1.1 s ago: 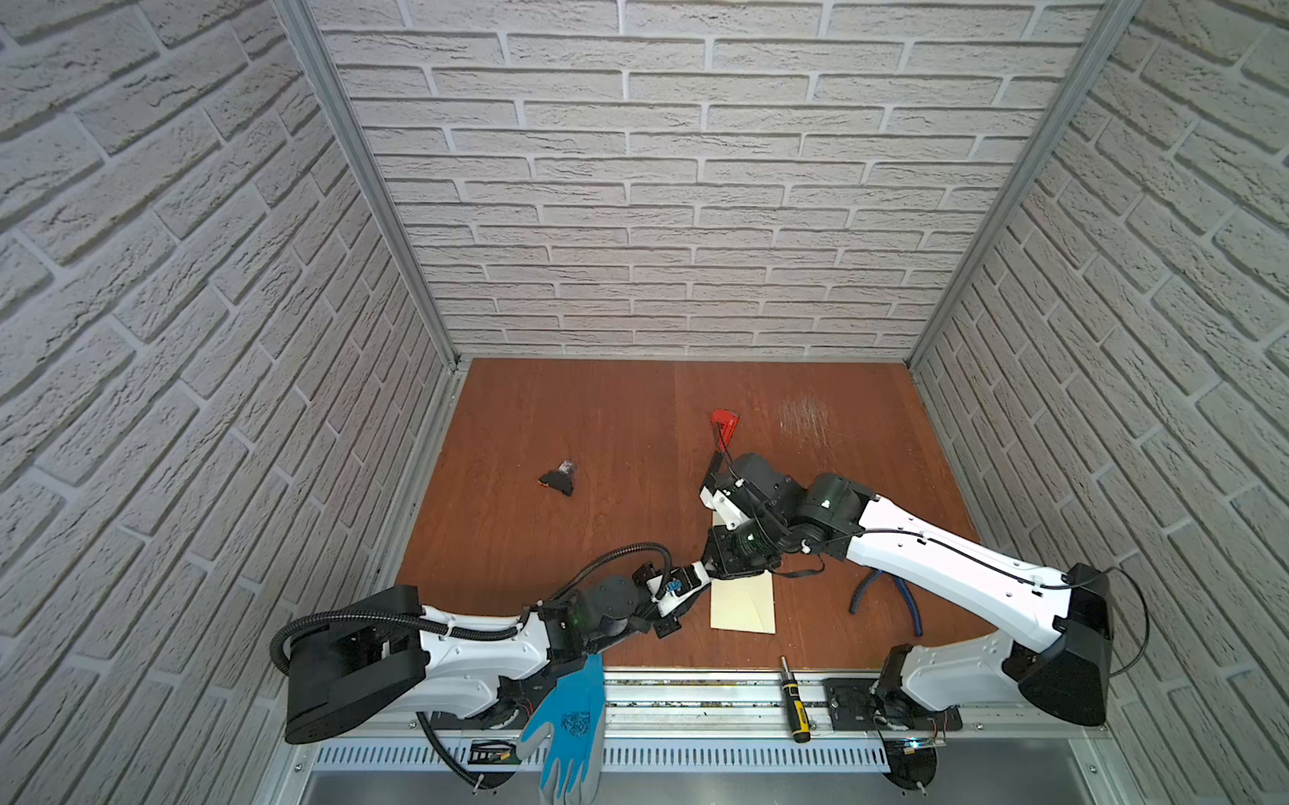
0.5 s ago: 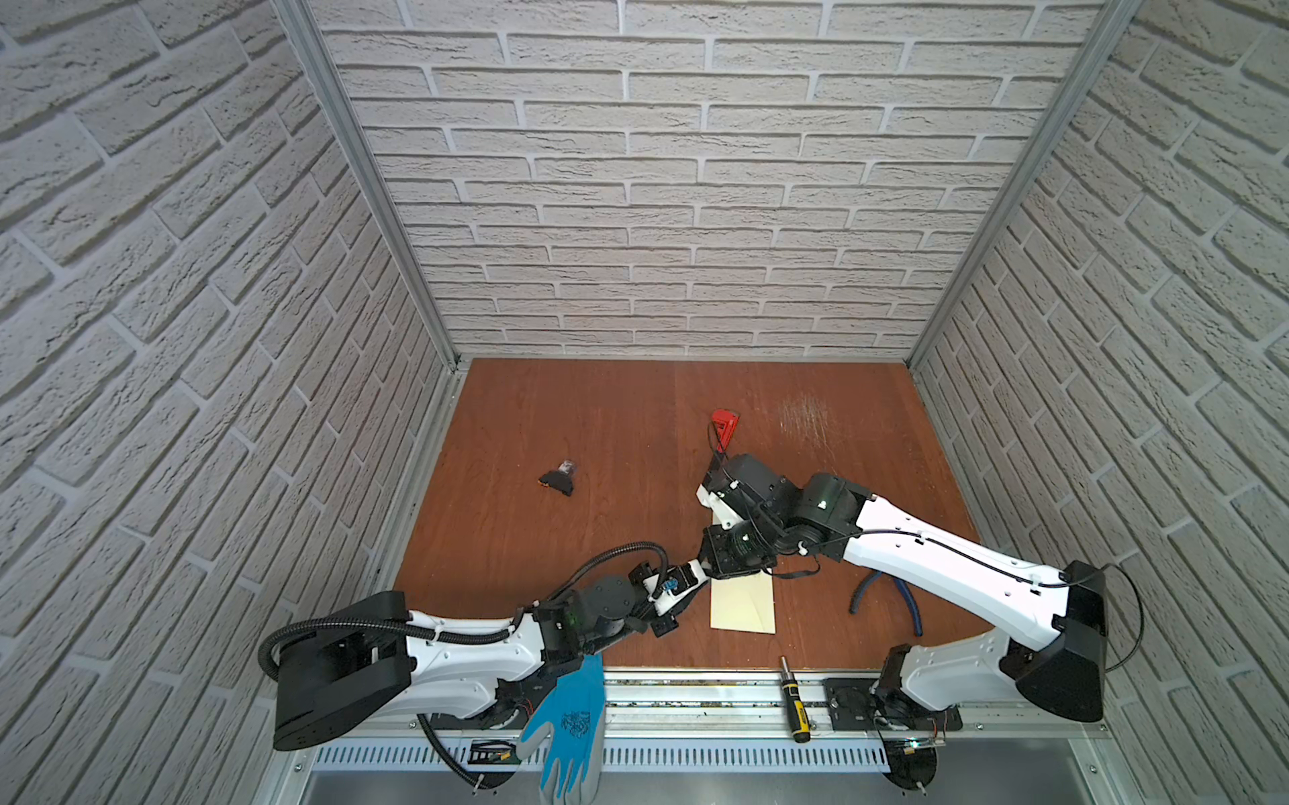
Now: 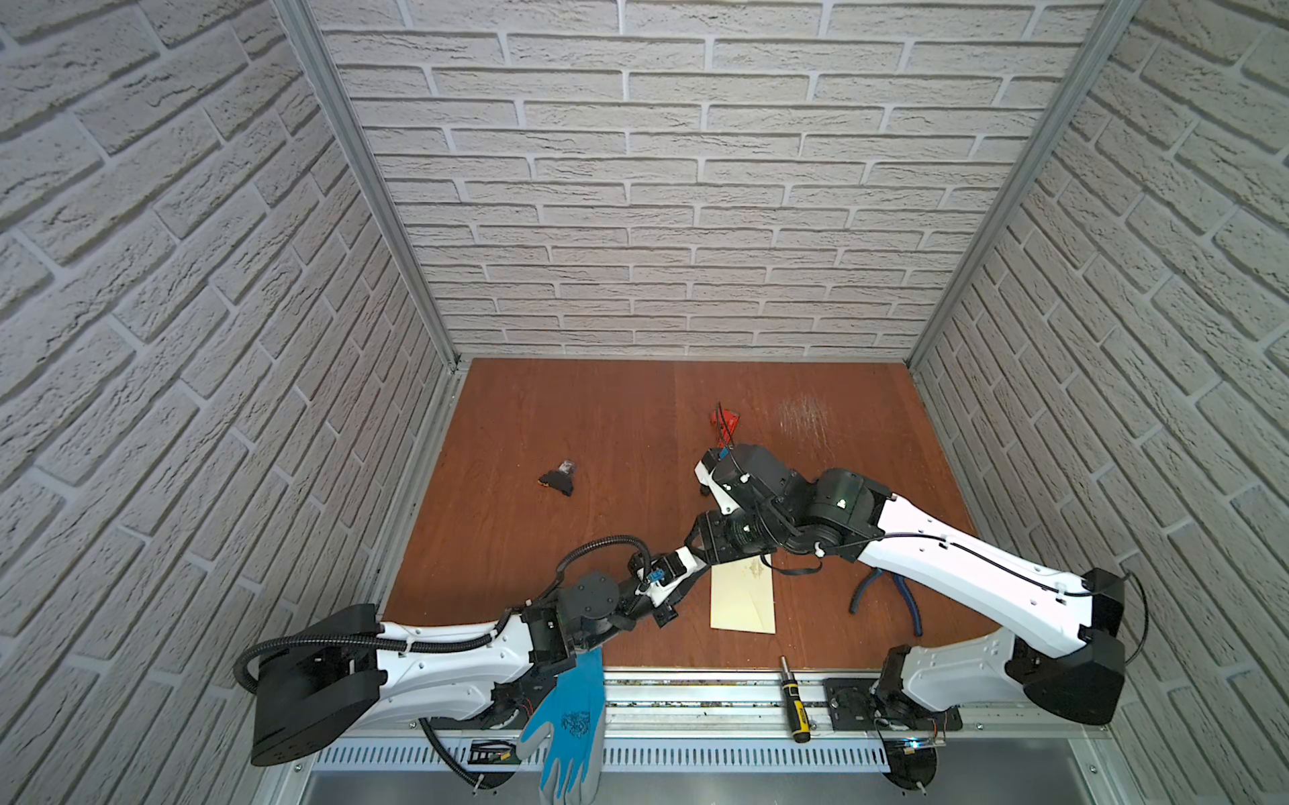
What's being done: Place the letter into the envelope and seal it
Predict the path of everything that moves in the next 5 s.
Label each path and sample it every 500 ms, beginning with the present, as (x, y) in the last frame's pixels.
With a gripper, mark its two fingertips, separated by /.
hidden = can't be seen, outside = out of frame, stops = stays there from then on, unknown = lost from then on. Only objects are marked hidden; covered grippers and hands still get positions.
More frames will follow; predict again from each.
white glue stick: (687, 563) (679, 553) (642, 529) hidden hidden hidden hidden (642, 566) stops
left gripper: (685, 557)/(697, 574) (675, 547)/(689, 561) (637, 531)/(652, 539) (635, 556)/(652, 559) (634, 567)/(652, 569) (632, 568)/(655, 570) (634, 542)/(656, 544) (636, 516)/(658, 518) (528, 490)/(564, 485) (485, 497)/(515, 492) (486, 497)/(512, 493)
right gripper: (699, 559)/(691, 545) (759, 535)/(737, 501) (769, 592)/(751, 563) (765, 590)/(744, 561) (761, 590)/(738, 559) (759, 590)/(737, 559) (773, 574)/(753, 543) (787, 559)/(768, 527) (821, 524)/(817, 498) (827, 511)/(825, 486) (815, 506)/(813, 481)

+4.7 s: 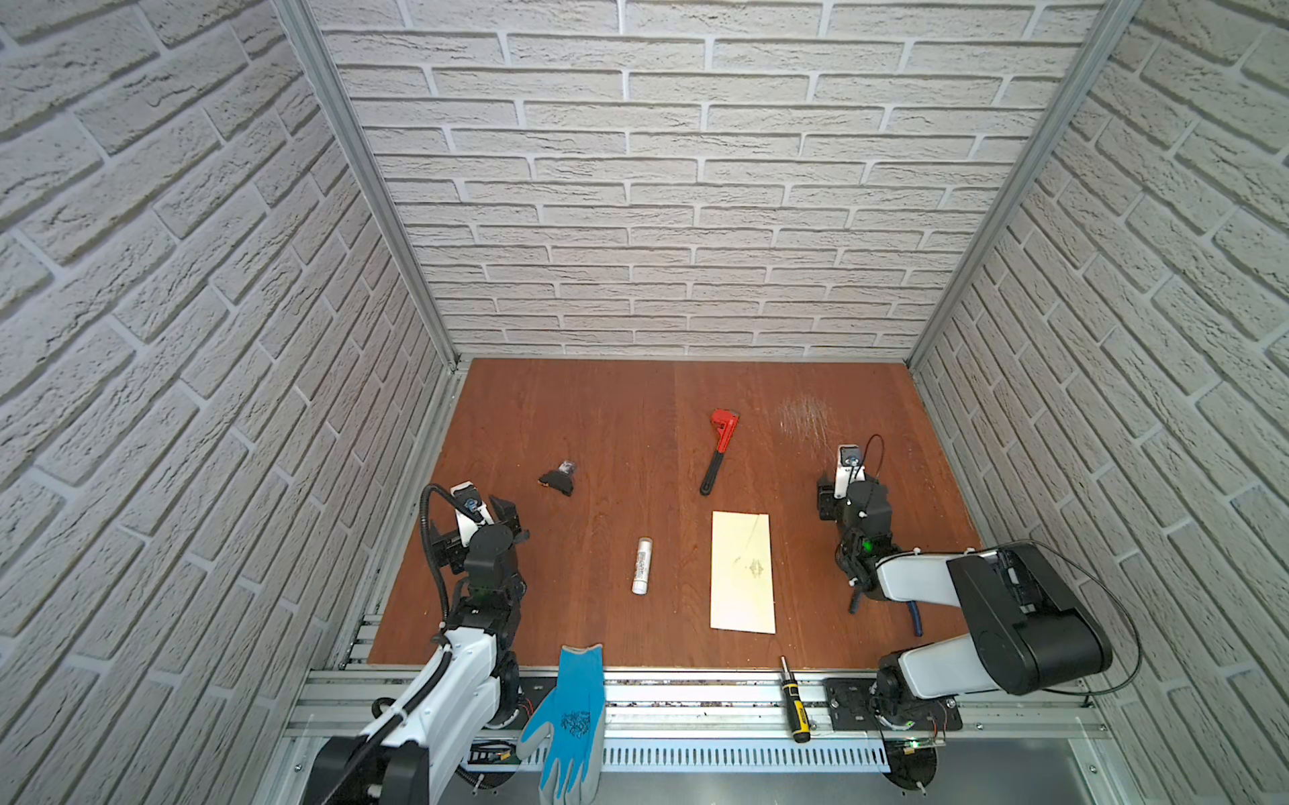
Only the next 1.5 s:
left gripper: (481, 505)/(506, 501) (489, 491)/(516, 487) (506, 469)/(532, 465) (506, 469)/(532, 465)

